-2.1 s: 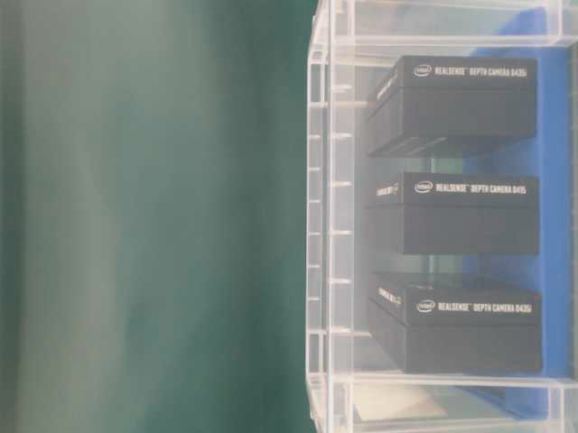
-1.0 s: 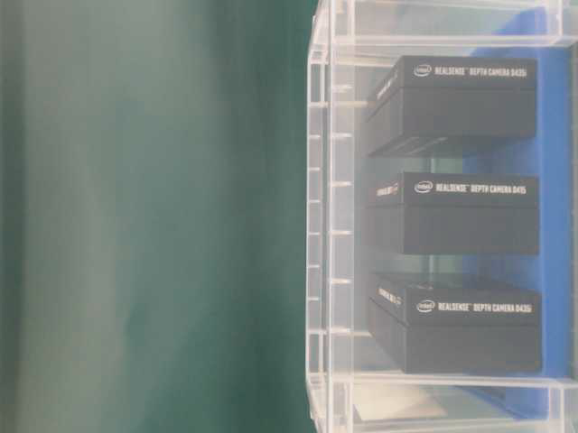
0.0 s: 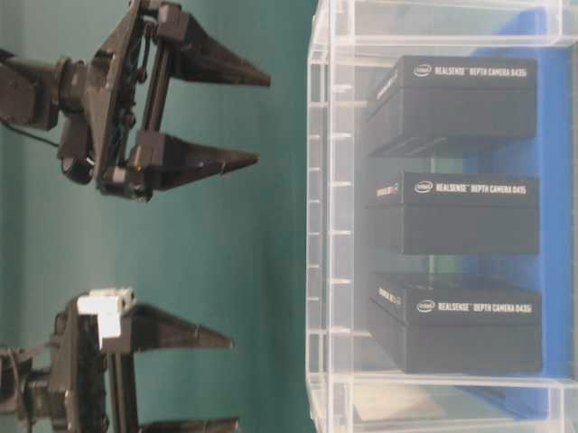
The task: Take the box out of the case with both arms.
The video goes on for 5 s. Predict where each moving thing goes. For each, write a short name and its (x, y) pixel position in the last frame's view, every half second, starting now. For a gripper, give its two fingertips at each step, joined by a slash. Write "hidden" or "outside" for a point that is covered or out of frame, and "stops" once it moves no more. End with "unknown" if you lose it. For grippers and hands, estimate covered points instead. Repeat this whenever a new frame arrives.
left gripper: (232, 344)/(238, 424) (243, 307)/(248, 386) (252, 277)/(257, 355) (255, 275)/(261, 353) (258, 274)/(264, 351) (261, 271)/(267, 350) (265, 269)/(270, 348) (269, 267)/(274, 346) (299, 269)/(304, 348) (330, 271)/(333, 349) (359, 272)/(362, 350)
right gripper: (258, 159)/(270, 81) (258, 164)/(270, 88) (258, 168)/(270, 92) (259, 166)/(270, 90) (259, 164)/(270, 88) (260, 163)/(271, 88) (262, 163)/(272, 88) (263, 163)/(273, 87) (294, 159)/(303, 83) (325, 155)/(333, 78) (355, 151)/(361, 74)

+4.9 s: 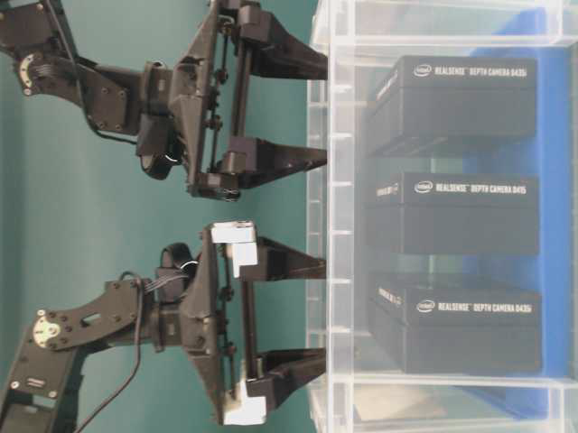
black RealSense D435i box: (452, 105) (452, 105) (451, 105) (449, 104) (448, 103) (418, 105) (370, 108) (322, 112) (214, 107) (158, 99) (158, 99)
black RealSense D435i box: (453, 323) (453, 322) (453, 321) (453, 323) (453, 324) (425, 323) (378, 319) (330, 316) (209, 301) (145, 305) (147, 307)
left gripper: (354, 272)/(357, 350) (378, 272)/(382, 349) (398, 273)/(402, 347) (398, 277)/(402, 347) (399, 281)/(402, 347) (372, 279)/(374, 346) (326, 275)/(327, 343) (280, 270)/(280, 340) (154, 262)/(157, 335) (97, 264)/(94, 339) (100, 266)/(97, 340)
right gripper: (349, 152)/(356, 74) (377, 151)/(381, 75) (399, 149)/(402, 76) (400, 148)/(402, 77) (400, 146)/(403, 79) (374, 148)/(376, 81) (330, 152)/(332, 84) (286, 156)/(287, 87) (183, 151)/(185, 82) (133, 141)/(134, 72) (133, 140)/(134, 72)

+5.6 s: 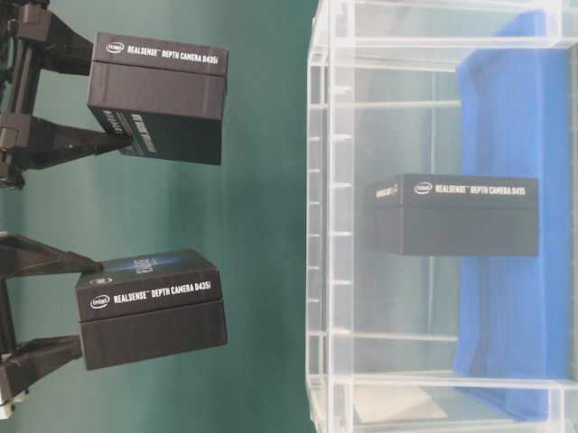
black RealSense D435i box: (158, 98) (158, 99) (158, 99) (138, 83) (105, 55) (86, 34) (85, 23) (84, 23) (83, 24) (83, 24) (116, 15)
black RealSense D435i box: (151, 309) (153, 307) (155, 306) (133, 322) (97, 351) (84, 372) (103, 388) (119, 397) (123, 398) (126, 400) (164, 414)
left gripper: (103, 267)/(100, 341) (103, 266)/(101, 340) (104, 264)/(102, 339) (72, 268)/(68, 362) (18, 279)/(11, 403) (0, 297)/(0, 431) (3, 310)/(2, 431) (14, 317)/(10, 431) (16, 318)/(11, 431) (19, 319)/(14, 431) (61, 344)/(55, 431)
right gripper: (133, 140)/(134, 71) (132, 141)/(133, 72) (131, 141)/(132, 73) (105, 126)/(105, 50) (60, 96)/(61, 8) (10, 54)/(10, 0) (2, 31)/(2, 0) (4, 33)/(4, 0) (5, 34)/(5, 0) (5, 34)/(5, 0) (45, 26)/(46, 0)

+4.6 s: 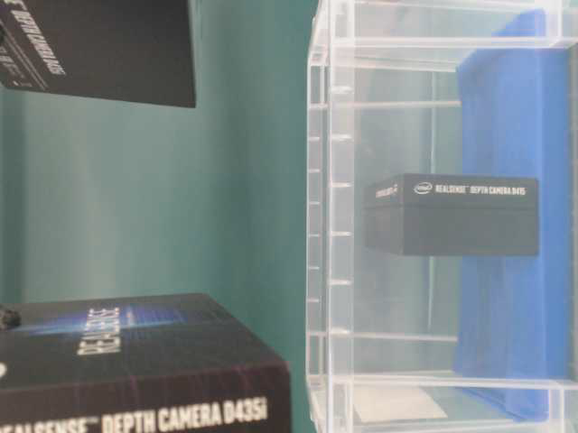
black RealSense D435i box: (83, 24) (122, 13) (326, 23) (480, 25) (529, 38) (546, 48) (559, 66) (562, 72) stops
black RealSense D435i box: (126, 401) (171, 417) (373, 417) (505, 423) (548, 418) (563, 419) (568, 422) stops
left gripper: (20, 319)/(14, 431) (68, 349)/(63, 431) (270, 364)/(265, 431) (452, 390)/(446, 431) (524, 390)/(518, 431) (540, 377)/(543, 431) (537, 373)/(545, 431) (527, 368)/(538, 431) (394, 376)/(403, 431) (125, 398)/(132, 431) (117, 395)/(124, 431)
right gripper: (5, 34)/(5, 0) (52, 24)/(54, 0) (260, 43)/(263, 0) (446, 43)/(447, 0) (525, 62)/(523, 0) (549, 76)/(551, 0) (545, 81)/(551, 0) (540, 85)/(548, 0) (405, 75)/(417, 0) (178, 80)/(191, 0) (155, 73)/(168, 0)

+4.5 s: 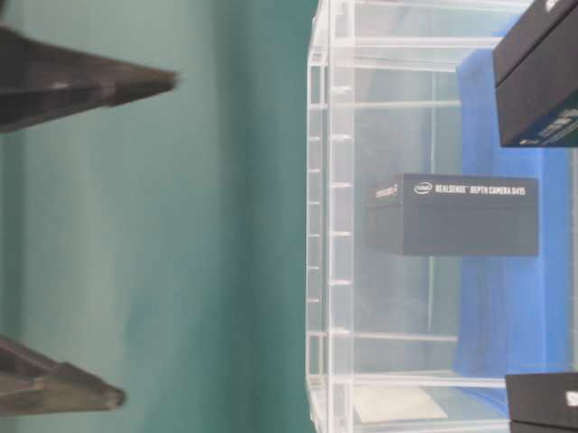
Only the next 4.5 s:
left gripper: (125, 398)/(132, 431) (117, 395)/(125, 431) (110, 392)/(117, 431) outside outside outside outside outside outside outside
right gripper: (178, 80)/(191, 0) (155, 73)/(168, 0) (132, 66)/(145, 0) outside outside outside outside outside outside outside

